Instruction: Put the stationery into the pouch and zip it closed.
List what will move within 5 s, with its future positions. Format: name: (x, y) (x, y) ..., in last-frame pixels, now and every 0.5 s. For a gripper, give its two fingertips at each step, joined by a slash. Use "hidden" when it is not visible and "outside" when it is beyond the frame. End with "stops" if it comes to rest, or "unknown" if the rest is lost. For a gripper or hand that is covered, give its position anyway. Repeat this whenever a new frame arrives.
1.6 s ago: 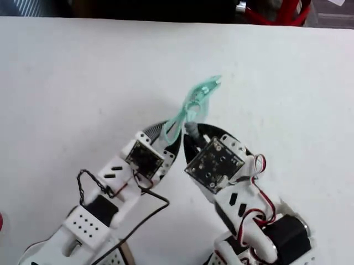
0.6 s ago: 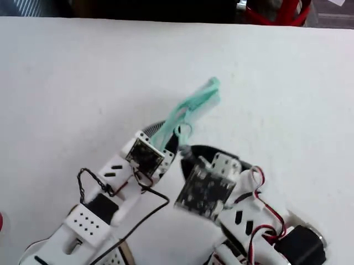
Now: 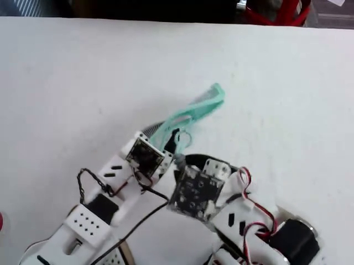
teal mesh zipper pouch: (186, 117) (185, 116) (183, 114) (182, 113) (182, 112) (182, 111) (182, 110) (182, 109) (186, 111) (196, 122) (202, 142)
left gripper: (174, 122)/(179, 127) (172, 121)/(177, 125) (171, 120)/(176, 124) (170, 119)/(175, 123) (170, 119)/(175, 123) (170, 119)/(175, 123) (170, 119)/(175, 122) (169, 118)/(174, 122) (173, 120)/(178, 124) (183, 127)/(187, 131) (180, 143)/(184, 147)
right gripper: (174, 162)/(180, 155) (170, 158)/(177, 151) (167, 154)/(174, 147) (166, 149)/(173, 142) (177, 139)/(183, 132) (187, 129)/(193, 122) (184, 138)/(190, 131) (173, 161)/(177, 154) (217, 108)/(240, 105) (225, 118)/(249, 97) (234, 158)/(251, 114)

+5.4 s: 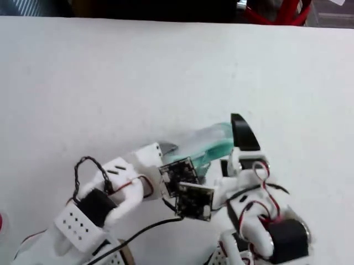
teal mesh zipper pouch: (202, 146) (197, 142) (190, 136) (196, 119) (189, 119) (190, 119) (188, 120) (186, 118) (178, 112) (133, 115) (142, 115)
left gripper: (179, 146)/(183, 150) (166, 138)/(179, 145) (148, 125)/(173, 138) (117, 118)/(152, 137) (166, 121)/(193, 142) (179, 112)/(197, 126) (174, 101)/(183, 110) (167, 86)/(173, 91) (149, 64)/(154, 68) (120, 46)/(125, 49) (146, 53)/(151, 56)
right gripper: (222, 159)/(232, 113) (218, 147)/(225, 118) (214, 140)/(221, 123) (211, 128)/(219, 123) (202, 129)/(210, 124) (201, 129)/(209, 124) (198, 130)/(207, 125) (197, 130)/(205, 124) (195, 130)/(203, 125) (197, 135)/(202, 132) (208, 122)/(213, 122)

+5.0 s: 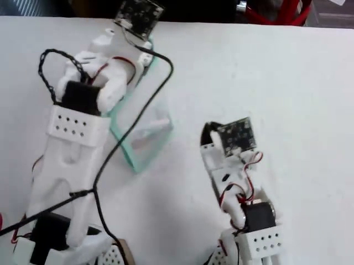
teal mesh zipper pouch: (142, 115) (149, 115) (35, 93) (93, 112) (139, 122) (174, 122) (185, 125) stops
tan pen: (148, 139) hidden hidden (79, 116) (111, 115) (148, 113) (158, 114) stops
green and white glue stick: (150, 128) hidden hidden hidden (132, 115) (159, 113) (172, 115) stops
left gripper: (146, 52)/(151, 56) (147, 55)/(152, 58) (38, 54)/(43, 56) (127, 77)/(131, 80) (191, 97)/(195, 100) (229, 105)/(232, 109) (234, 94)/(247, 103) (142, 60)/(153, 68) (33, 58)/(39, 61) (24, 120)/(28, 121) (36, 136)/(40, 136)
right gripper: (206, 123)/(211, 122) (231, 115)/(236, 115) (231, 115)/(236, 115) (235, 115)/(240, 115) (246, 114)/(250, 115) (261, 114)/(265, 115) (264, 114)/(268, 115) (252, 113)/(257, 114) (226, 119)/(231, 118) (220, 118)/(225, 117) (239, 115)/(244, 114)

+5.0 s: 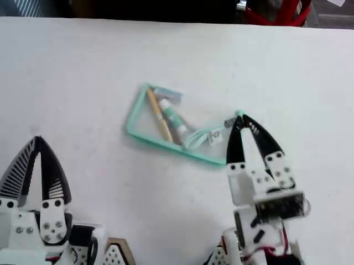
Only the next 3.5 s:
left gripper: (36, 136)/(40, 136) (17, 179)/(23, 179) (37, 132)/(40, 132) (67, 114)/(70, 114) (86, 131)/(89, 131) (90, 170)/(93, 170) (90, 179)/(94, 180) (90, 179)/(94, 180)
right gripper: (239, 115)/(244, 114) (293, 221)/(300, 219) (298, 236)/(306, 235) (271, 168)/(277, 168) (243, 134)/(248, 134) (232, 170)/(237, 170) (231, 179)/(235, 179) (231, 179)/(235, 179)

